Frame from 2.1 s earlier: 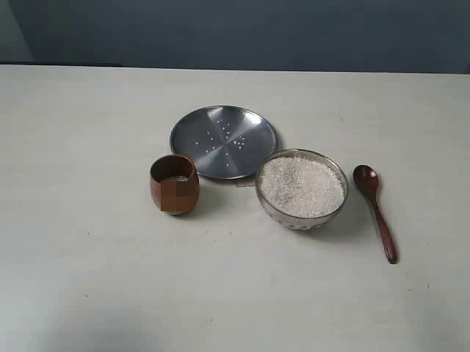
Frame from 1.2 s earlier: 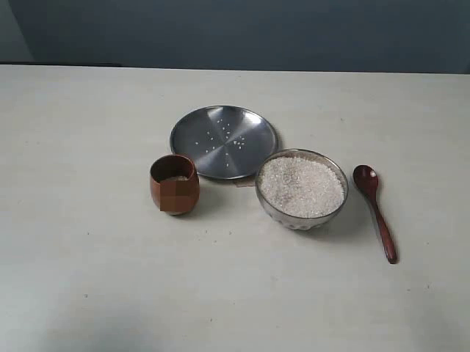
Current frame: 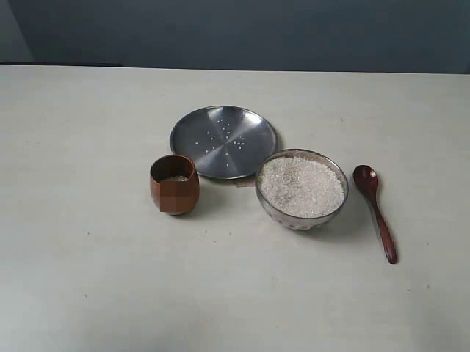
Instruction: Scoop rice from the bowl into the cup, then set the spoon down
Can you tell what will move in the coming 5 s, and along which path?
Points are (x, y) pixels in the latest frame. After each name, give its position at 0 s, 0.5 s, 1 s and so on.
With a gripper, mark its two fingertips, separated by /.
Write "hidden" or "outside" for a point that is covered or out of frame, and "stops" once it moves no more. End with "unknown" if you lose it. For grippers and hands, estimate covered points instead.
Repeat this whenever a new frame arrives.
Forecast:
right gripper: outside outside outside outside outside outside outside (426, 206)/(459, 206) (391, 212)/(424, 210) (383, 218)/(413, 216) (375, 224)/(402, 221)

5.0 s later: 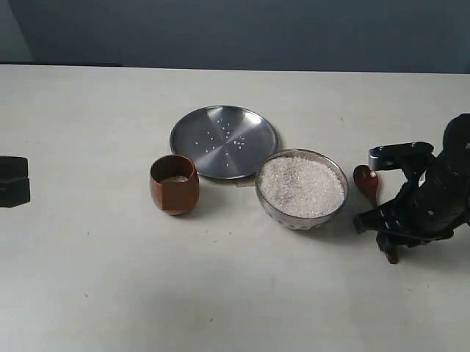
dark red wooden spoon: (375, 209) (375, 209) (375, 209) (375, 209) (400, 198) (431, 183) (415, 161) (364, 169) (359, 179) (358, 181) (356, 183)
right gripper: (375, 224)/(402, 221) (376, 222)/(399, 219) (378, 223)/(394, 220) (379, 225)/(389, 223) (408, 212)/(415, 209) (443, 195)/(448, 190) (429, 172)/(434, 166) (377, 178)/(381, 171) (371, 187)/(375, 181) (370, 190)/(373, 183) (368, 192)/(372, 185)

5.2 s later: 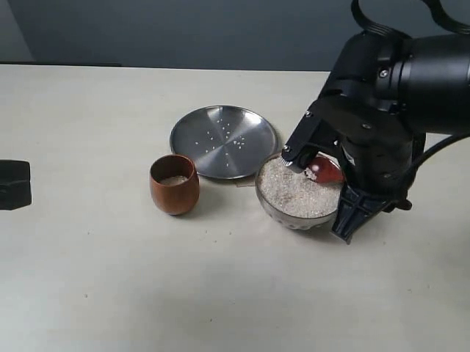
dark red wooden spoon: (355, 184) (350, 192) (344, 196) (338, 195) (334, 189) (308, 176) (271, 161) (241, 161) (225, 171) (222, 175) (219, 178)
right gripper: (368, 193)/(372, 186) (362, 201)/(366, 194) (356, 205)/(360, 199) (348, 205)/(353, 199) (343, 200)/(348, 194) (316, 189)/(321, 184) (277, 175)/(283, 171) (247, 174)/(253, 170) (230, 183)/(236, 178) (228, 186)/(234, 181) (225, 189)/(231, 184)

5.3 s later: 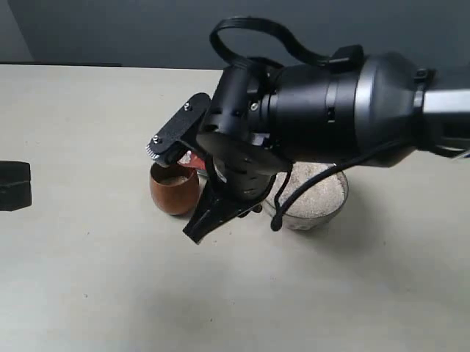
dark red wooden spoon: (217, 180) (213, 185) hidden hidden hidden (253, 88) (222, 89) (221, 117) (221, 139) stops
right gripper: (224, 191)/(229, 186) (222, 192)/(226, 187) (220, 192)/(224, 187) (220, 192)/(222, 187) (242, 159)/(247, 154) (254, 101)/(261, 98) (222, 100)/(230, 97) (221, 127)/(231, 124) (221, 136)/(234, 133) (241, 82)/(266, 78) (348, 65)/(379, 63)

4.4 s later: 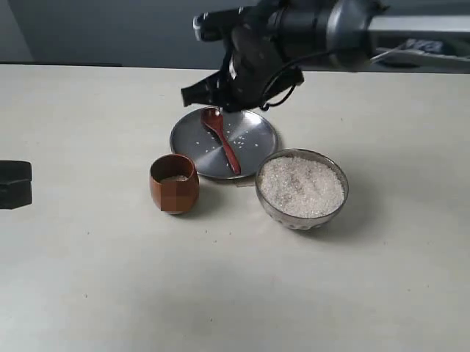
right gripper: (222, 89)/(246, 86) (316, 50)/(345, 47) (411, 95)/(448, 94) outside outside outside outside outside outside outside outside

